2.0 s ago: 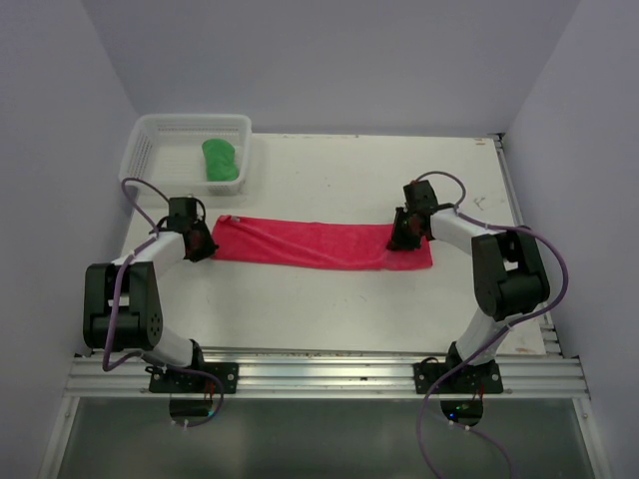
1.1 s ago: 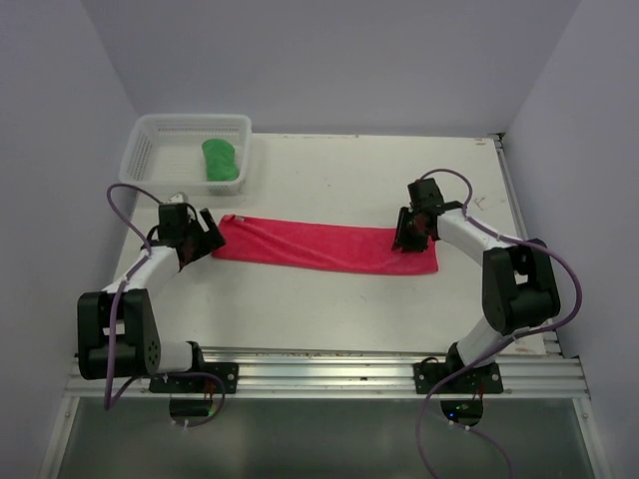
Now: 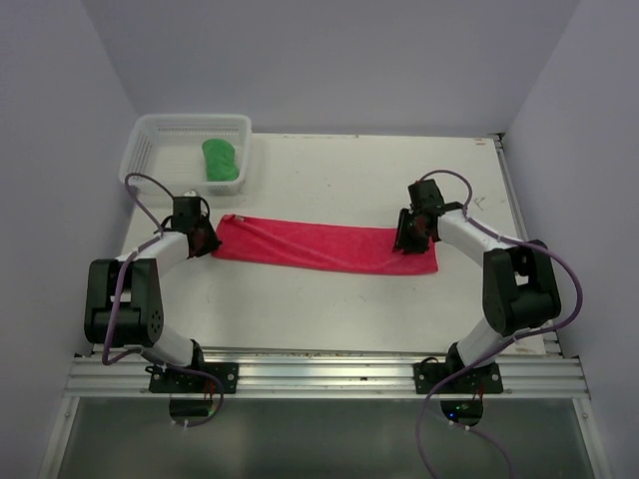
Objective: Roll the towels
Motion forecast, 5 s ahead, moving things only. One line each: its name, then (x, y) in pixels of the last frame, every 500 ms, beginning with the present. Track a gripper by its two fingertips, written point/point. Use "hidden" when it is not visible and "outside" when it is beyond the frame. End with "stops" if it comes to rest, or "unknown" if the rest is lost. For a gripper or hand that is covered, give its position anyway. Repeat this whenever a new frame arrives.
red towel: (326, 246) (326, 247) (326, 247) (326, 248) (325, 249) (331, 251) (349, 249) (336, 249) (323, 249) (316, 247) (312, 247)
robot's left gripper: (215, 246)/(216, 246) (216, 255)/(216, 255) (214, 255)/(214, 255) (213, 261)/(214, 260) (207, 263)/(217, 257) (198, 248)/(223, 233) (197, 227)/(227, 215) (201, 231)/(232, 223) stops
robot's right gripper: (395, 250)/(403, 252) (416, 250)/(430, 254) (426, 263)/(442, 268) (428, 261)/(443, 266) (430, 260)/(436, 262) (437, 263)/(438, 263) (462, 232)/(462, 232) (394, 217)/(394, 217) (327, 231)/(327, 230) (303, 217)/(304, 217) (287, 220)/(287, 220)

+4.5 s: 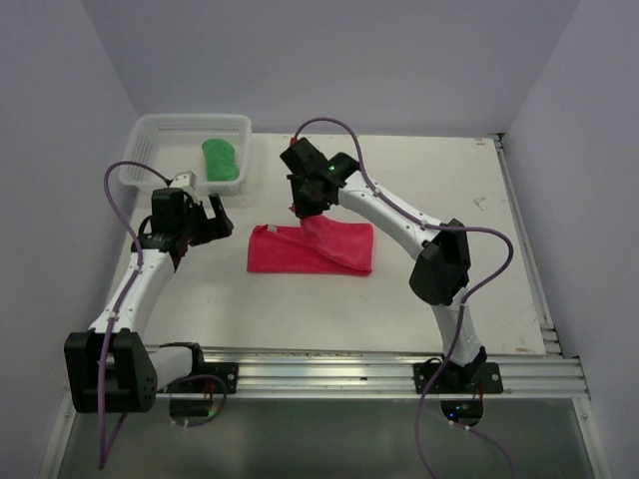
red towel: (316, 246) (311, 247) (307, 247) (303, 248) (299, 248) (298, 249) (298, 249) (298, 249) (298, 249) (303, 252) (319, 259)
robot's left gripper: (200, 233)/(231, 225) (200, 232)/(232, 225) (201, 231)/(232, 224) (201, 231)/(233, 223) (204, 229)/(236, 223) (200, 227)/(233, 220) (204, 230)/(236, 224) (208, 234)/(239, 229) (208, 235)/(239, 229) (210, 234)/(241, 229) (292, 214)/(320, 215)
robot's right gripper: (302, 216)/(303, 216) (286, 220)/(286, 220) (277, 223)/(277, 223) (261, 232)/(261, 232) (245, 247)/(252, 248) (252, 247)/(261, 248) (331, 242)/(347, 244) (353, 263)/(365, 269) (348, 271)/(354, 275) (352, 279)/(353, 279) (372, 285)/(373, 285)

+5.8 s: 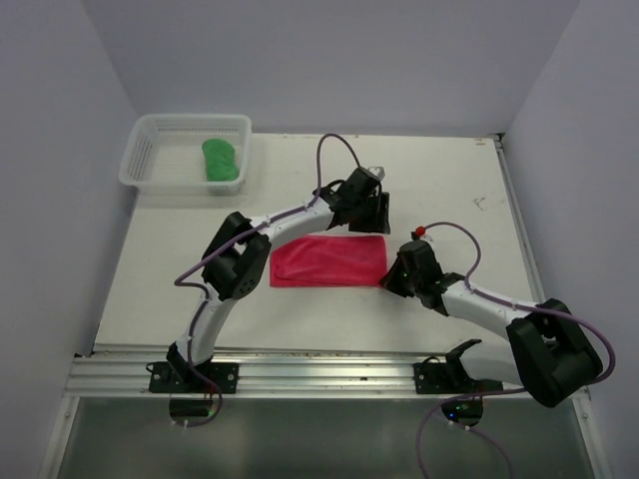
red towel: (329, 260) (327, 260) (327, 260) (327, 260) (325, 259) (326, 258) (322, 257) (317, 256) stops
robot's left gripper: (372, 231)/(390, 232) (374, 241)/(389, 242) (375, 243)/(383, 244) (375, 241)/(379, 242) (370, 238)/(371, 238) (374, 227)/(374, 227) (365, 232)/(366, 232) (361, 228)/(362, 228) (358, 228)/(358, 228) (350, 231)/(350, 231) (347, 231)/(347, 231)
robot's right gripper: (382, 282)/(382, 282) (381, 280)/(381, 281) (380, 279)/(380, 279) (383, 277)/(384, 277) (377, 276)/(378, 276) (384, 269)/(385, 269) (376, 272)/(377, 272) (372, 266)/(373, 266) (367, 266)/(368, 266) (361, 269)/(362, 269) (350, 270)/(354, 269)

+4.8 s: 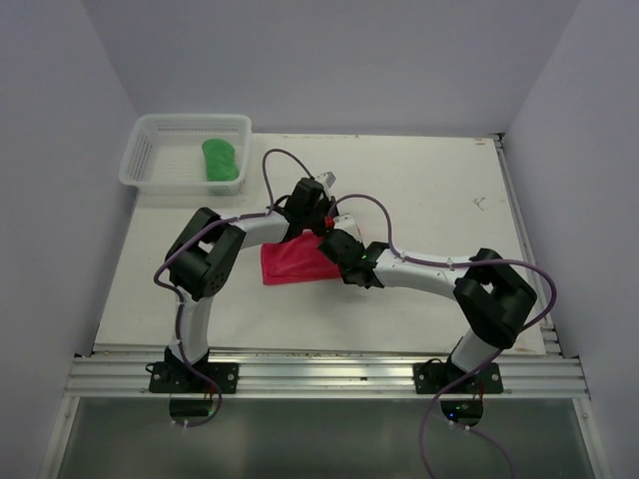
robot's left gripper: (346, 231)/(347, 231) (346, 230)/(346, 230) (345, 231)/(346, 231) (343, 232)/(343, 232) (339, 232)/(340, 232) (341, 230)/(344, 229) (335, 229)/(340, 228) (336, 218)/(342, 217) (334, 217)/(339, 216) (327, 216)/(332, 215) (328, 214)/(332, 214)
robot's right gripper: (354, 270)/(355, 270) (347, 261)/(359, 259) (359, 262)/(371, 266) (351, 265)/(360, 269) (352, 269)/(352, 269) (363, 266)/(364, 266) (369, 270)/(369, 270) (369, 270)/(370, 270) (367, 266)/(367, 266) (357, 270)/(358, 270) (350, 272)/(350, 272)

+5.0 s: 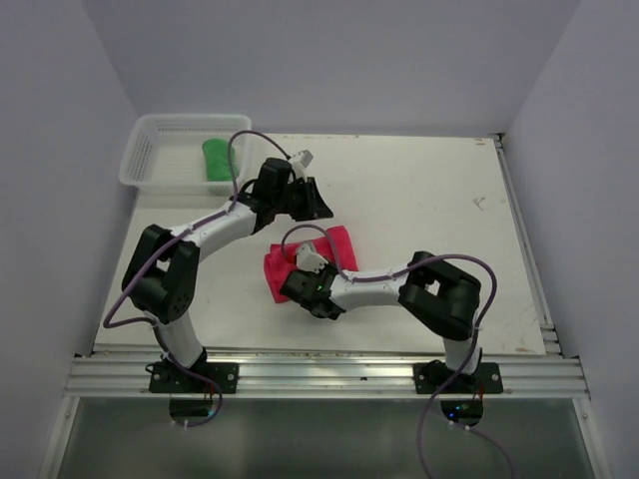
robot's left gripper: (328, 215)/(332, 214) (337, 228)/(340, 228) (338, 239)/(341, 239) (337, 241)/(338, 241) (337, 241)/(338, 241) (337, 241)/(338, 241) (336, 240)/(337, 240) (335, 240)/(337, 240) (334, 226)/(336, 226) (319, 221)/(321, 221) (306, 224)/(308, 223)
robot's right gripper: (349, 272)/(350, 272) (344, 271)/(344, 271) (344, 272)/(344, 271) (340, 277)/(347, 271) (344, 270)/(358, 266) (348, 252)/(361, 255) (338, 252)/(351, 256) (340, 256)/(343, 257) (341, 255)/(342, 255) (347, 248)/(348, 248) (340, 254)/(340, 254)

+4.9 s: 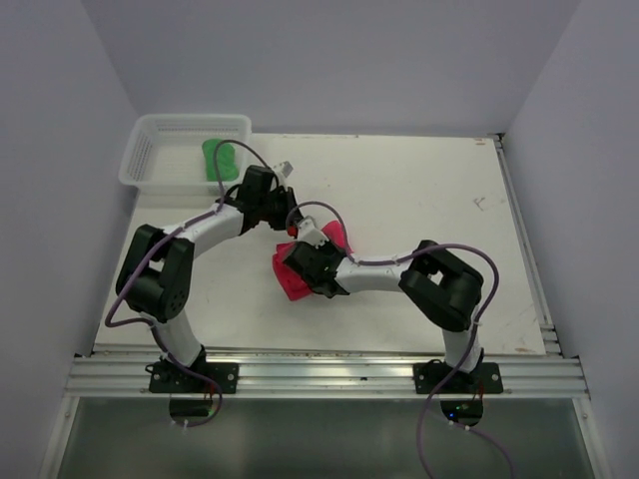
robot's left gripper: (307, 226)/(308, 225) (316, 210)/(317, 210) (325, 214)/(326, 214) (331, 233)/(331, 233) (329, 233)/(330, 233) (329, 234)/(329, 234) (329, 234)/(329, 234) (329, 234)/(329, 234) (327, 233)/(328, 233) (325, 223)/(326, 223) (325, 218)/(326, 218)
robot's right gripper: (342, 251)/(343, 251) (332, 259)/(333, 258) (337, 255)/(337, 254) (337, 255)/(339, 254) (335, 260)/(348, 251) (338, 254)/(357, 250) (348, 252)/(365, 256) (342, 263)/(356, 267) (345, 264)/(350, 265) (350, 262)/(355, 260) (336, 273)/(341, 270)

